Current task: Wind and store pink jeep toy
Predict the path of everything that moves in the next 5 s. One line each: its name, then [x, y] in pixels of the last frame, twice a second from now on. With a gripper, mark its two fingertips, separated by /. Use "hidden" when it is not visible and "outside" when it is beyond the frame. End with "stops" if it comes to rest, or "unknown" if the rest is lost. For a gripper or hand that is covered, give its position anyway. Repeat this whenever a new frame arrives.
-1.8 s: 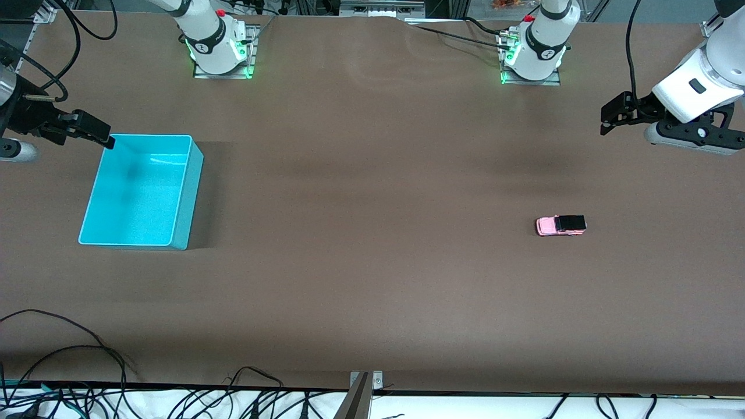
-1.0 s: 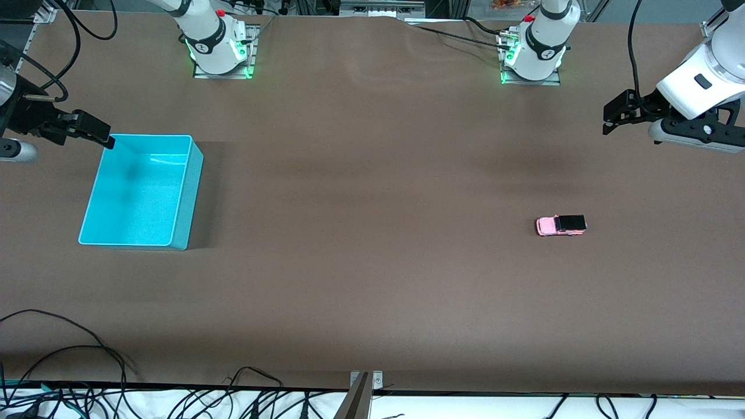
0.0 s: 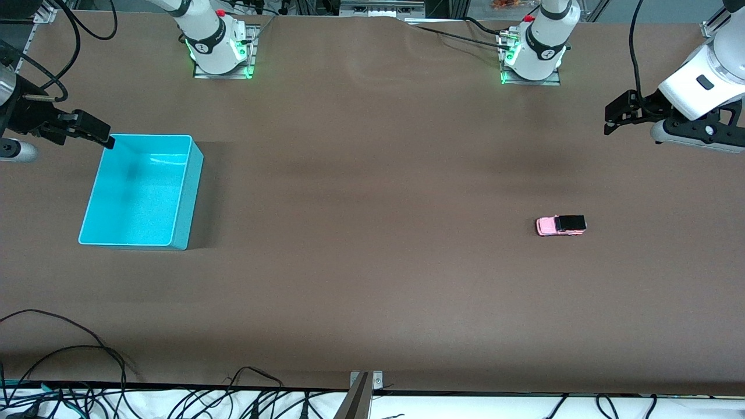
robot's left gripper: [608, 130]/[654, 138] [615, 132]/[662, 139] [613, 130]/[660, 138] [612, 131]/[659, 138] [604, 137]/[649, 146] [595, 151]/[636, 170] [594, 168]/[624, 197] [588, 191]/[606, 222] [578, 204]/[588, 234] [573, 210]/[581, 239] [565, 210]/[572, 239]

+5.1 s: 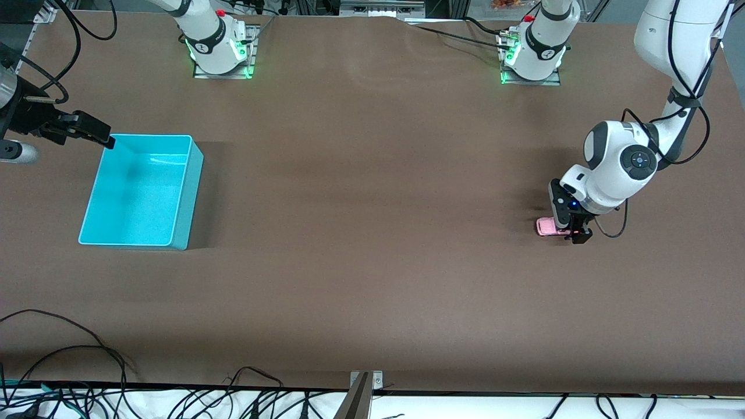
pink jeep toy: [561, 225] [561, 223] [560, 223] [568, 224] [598, 226] [620, 226] [629, 225] [632, 224] [624, 224] [617, 224] [592, 224]
robot's left gripper: [562, 210]/[568, 238] [560, 217]/[563, 233] [560, 217]/[562, 233] [566, 218]/[568, 233] [600, 220]/[603, 236] [621, 220]/[625, 235] [630, 219]/[634, 234] [635, 219]/[640, 234] [639, 218]/[643, 233] [648, 210]/[654, 239] [660, 212]/[672, 244]

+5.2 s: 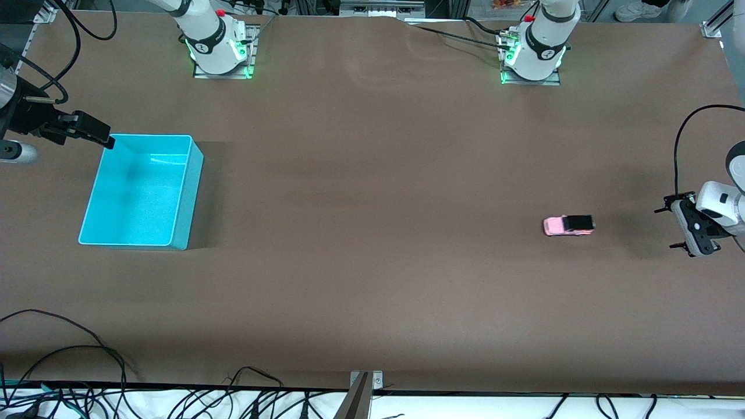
pink jeep toy: [569, 225] [493, 227] [393, 230] [286, 232] [218, 233] [209, 233] stops
robot's left gripper: [659, 213]/[673, 245] [659, 208]/[679, 240] [645, 198]/[669, 229] [635, 192]/[662, 222] [625, 182]/[655, 210] [616, 182]/[650, 205] [604, 177]/[645, 196] [608, 178]/[652, 195] [604, 152]/[643, 165] [605, 142]/[648, 153] [633, 145]/[679, 154]
robot's right gripper: [66, 140]/[110, 144] [66, 140]/[110, 144] [66, 140]/[110, 144] [66, 140]/[109, 144] [65, 140]/[109, 144] [69, 152]/[114, 146] [121, 189]/[150, 161] [169, 232]/[179, 199] [190, 243]/[194, 212] [200, 245]/[205, 215] [212, 240]/[213, 224]

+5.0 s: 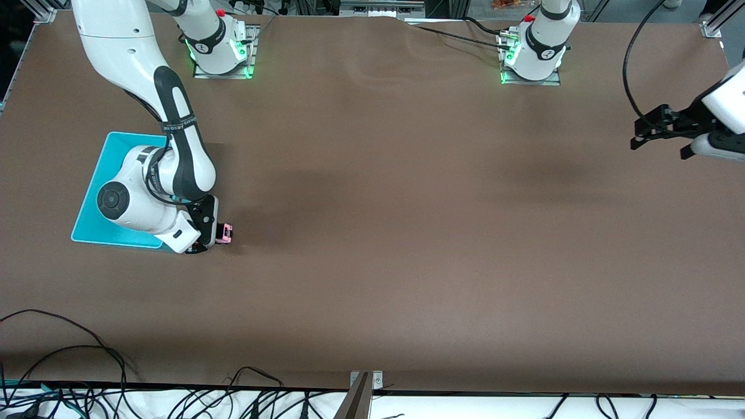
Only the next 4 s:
pink jeep toy: [209, 233] [200, 224] [184, 208] [167, 190] [150, 171] [152, 172] [157, 177] stops
robot's left gripper: [634, 145]/[680, 154] [646, 147]/[693, 155] [646, 153]/[694, 161] stops
robot's right gripper: [212, 240]/[213, 224] [204, 237]/[205, 220] [140, 200]/[142, 181] [139, 179]/[142, 162] [148, 175]/[150, 159] [150, 176]/[153, 155] [142, 186]/[146, 156] [122, 194]/[141, 161] [108, 171]/[147, 157]

